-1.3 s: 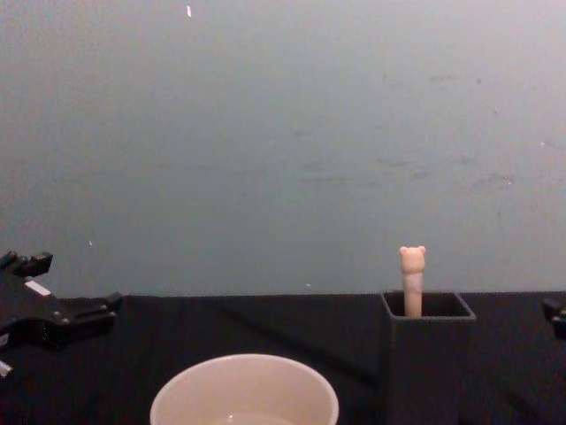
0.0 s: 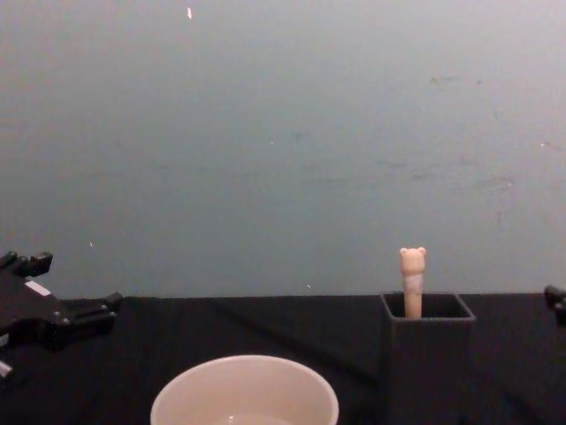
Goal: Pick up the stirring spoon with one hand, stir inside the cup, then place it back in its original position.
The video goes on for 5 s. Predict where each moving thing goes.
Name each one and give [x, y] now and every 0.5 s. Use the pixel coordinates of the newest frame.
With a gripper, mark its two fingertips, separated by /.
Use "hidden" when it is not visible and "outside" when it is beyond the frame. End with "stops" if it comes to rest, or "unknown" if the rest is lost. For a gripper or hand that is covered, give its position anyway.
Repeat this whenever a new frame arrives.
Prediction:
robot's right gripper: [555, 295]/outside [543, 208]/outside [483, 198]/[545, 180] [434, 251]/[493, 224] [401, 277]/[458, 248] [387, 279]/[444, 252] [381, 277]/[439, 251] [381, 273]/[439, 250] [381, 272]/[438, 249] [383, 271]/[435, 250] [396, 265]/[423, 254]

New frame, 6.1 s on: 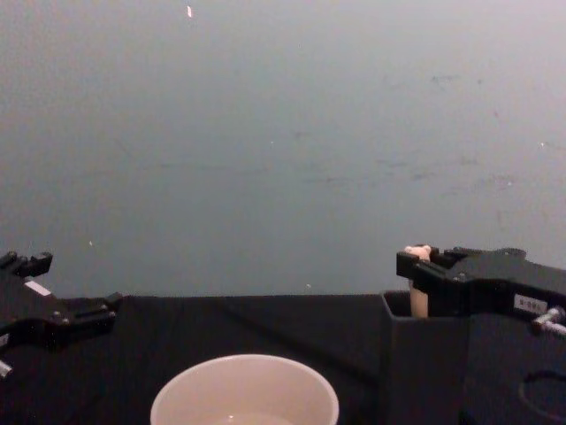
spoon with bear-shaped handle: [419, 341] [429, 310] [421, 261] [412, 212] [404, 164] [347, 203] [302, 245] [281, 293] [268, 335] [249, 360] [224, 378]
robot's right gripper: [407, 263]/[419, 257] [420, 225]/[433, 220] [432, 169]/[445, 165] [432, 111]/[446, 109] [408, 67]/[422, 65] [344, 105]/[358, 103] [290, 136]/[304, 132] [265, 192]/[279, 185] [246, 239]/[260, 230] [226, 269]/[240, 259] [199, 286]/[214, 277]

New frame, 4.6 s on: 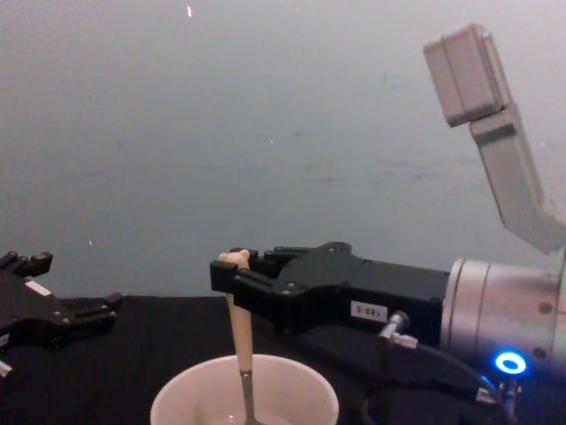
spoon with bear-shaped handle: [245, 365] [219, 381] [239, 370] [259, 359] [256, 364] [253, 370] [223, 366] [235, 350] [267, 348] [258, 355] [226, 356]
robot's right gripper: [221, 272]/[235, 263] [194, 289]/[209, 279] [193, 285]/[208, 276] [237, 276]/[250, 268] [264, 265]/[277, 257] [238, 269]/[252, 260] [193, 280]/[208, 271] [216, 258]/[230, 250] [254, 257]/[267, 250] [252, 262]/[266, 254] [205, 261]/[219, 252]

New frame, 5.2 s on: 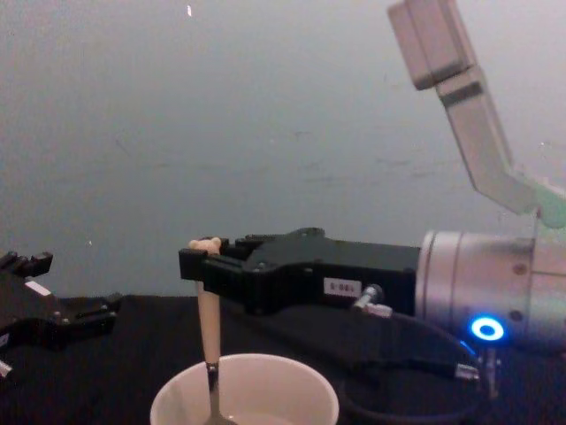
spoon with bear-shaped handle: [213, 357] [244, 342] [251, 352] [251, 367] [258, 365] [269, 349] [278, 332] [277, 297] [279, 223] [323, 170] [377, 156]
robot's right gripper: [191, 260]/[205, 252] [221, 255]/[235, 248] [261, 255]/[273, 248] [254, 263]/[268, 255] [210, 273]/[224, 264] [221, 251]/[235, 244] [261, 253]/[274, 246] [262, 204]/[275, 199] [272, 122]/[286, 120] [320, 61]/[334, 60] [389, 53]/[402, 52]

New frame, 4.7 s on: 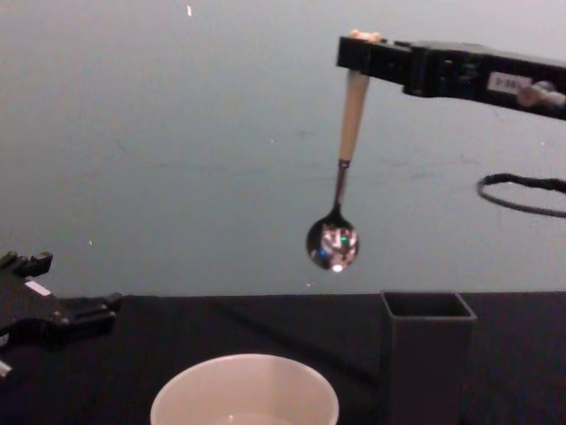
spoon with bear-shaped handle: [346, 154] [398, 158] [420, 184] [433, 216] [433, 269] [437, 302] [445, 315] [444, 322] [440, 327] [440, 331] [441, 336]
robot's right gripper: [350, 52]/[364, 51] [408, 59]/[420, 58] [434, 81]/[446, 80] [433, 120]/[446, 117] [429, 184]/[441, 181] [434, 219]/[446, 217] [445, 228]/[458, 227] [444, 240]/[456, 238] [438, 244]/[450, 242] stops

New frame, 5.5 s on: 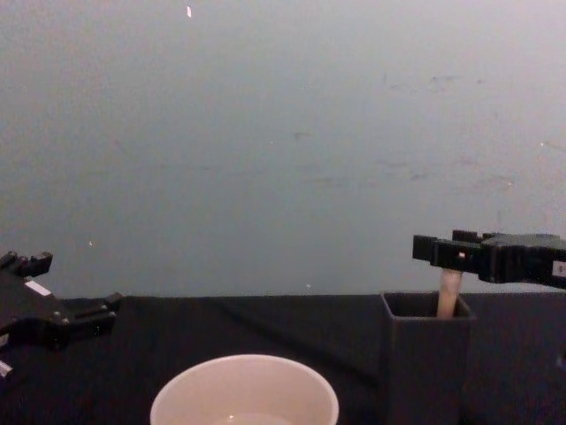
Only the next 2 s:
robot's right gripper: [422, 247]/[457, 241] [418, 229]/[474, 220] [493, 180]/outside [539, 297]/outside [542, 305]/outside

